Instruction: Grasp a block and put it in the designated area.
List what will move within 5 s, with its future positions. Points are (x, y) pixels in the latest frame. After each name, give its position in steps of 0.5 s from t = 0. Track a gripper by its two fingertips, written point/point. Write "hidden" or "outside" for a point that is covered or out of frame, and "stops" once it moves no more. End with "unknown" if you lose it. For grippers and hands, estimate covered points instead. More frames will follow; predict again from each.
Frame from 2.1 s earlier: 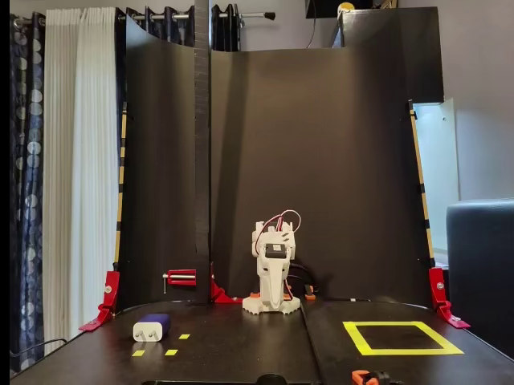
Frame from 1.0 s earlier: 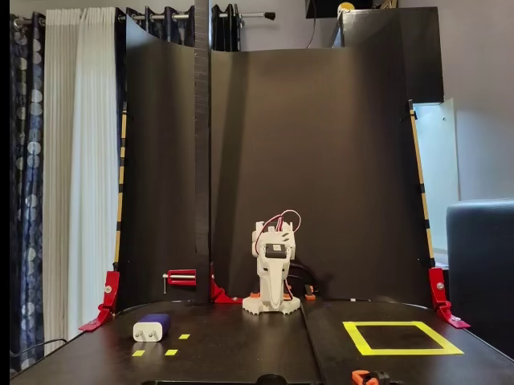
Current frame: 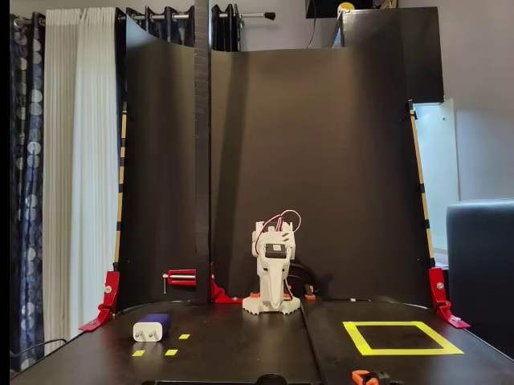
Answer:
gripper: (278, 309)/(278, 309) (278, 309)/(278, 309) (278, 309)/(278, 309) (278, 309)/(278, 309) (275, 310)/(275, 310) (268, 283)/(268, 283) (259, 274)/(259, 274) (226, 271)/(226, 271) (189, 283)/(190, 283) (157, 294)/(158, 294) (144, 303)/(145, 303)

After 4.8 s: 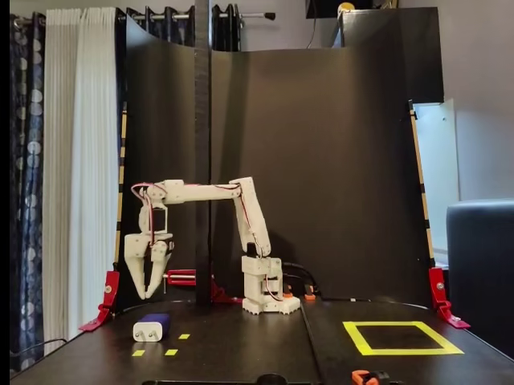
blue and white charger plug: (151, 328) (151, 328) (151, 328) (151, 328) (153, 325) (154, 322) (156, 318) (167, 306) (206, 301) (259, 301) (311, 301)
gripper: (145, 299)/(145, 299) (142, 310)/(153, 310) (137, 310)/(174, 311) (134, 324)/(172, 324) (134, 337)/(169, 336) (136, 338)/(158, 337) (142, 324)/(165, 322) (151, 310)/(174, 310) (187, 306)/(210, 307) (248, 308)/(272, 308) (299, 307)/(324, 308)

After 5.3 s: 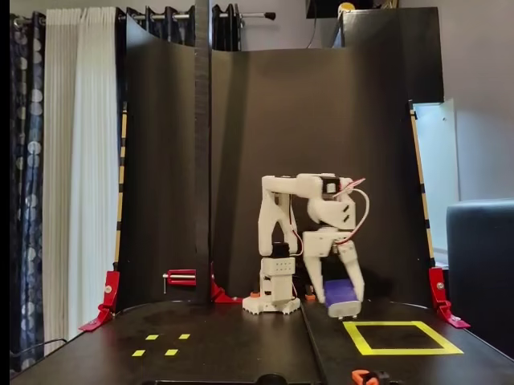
blue and white charger plug: (341, 298) (373, 302) (385, 316) (384, 328) stops
gripper: (327, 304)/(352, 305) (360, 308)/(384, 308) (372, 324)/(396, 324) (370, 336)/(394, 337) (368, 341)/(392, 343) (365, 338)/(401, 342) (365, 320)/(401, 323) (362, 292)/(398, 290) (356, 285)/(359, 284) (333, 268)/(333, 268) (297, 253)/(298, 253)

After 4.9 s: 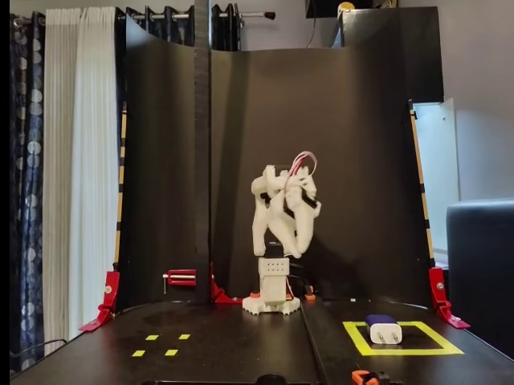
gripper: (301, 256)/(301, 256) (288, 243)/(288, 242) (278, 253)/(278, 253) (280, 282)/(280, 282) (279, 303)/(279, 303) (279, 309)/(279, 309) stops

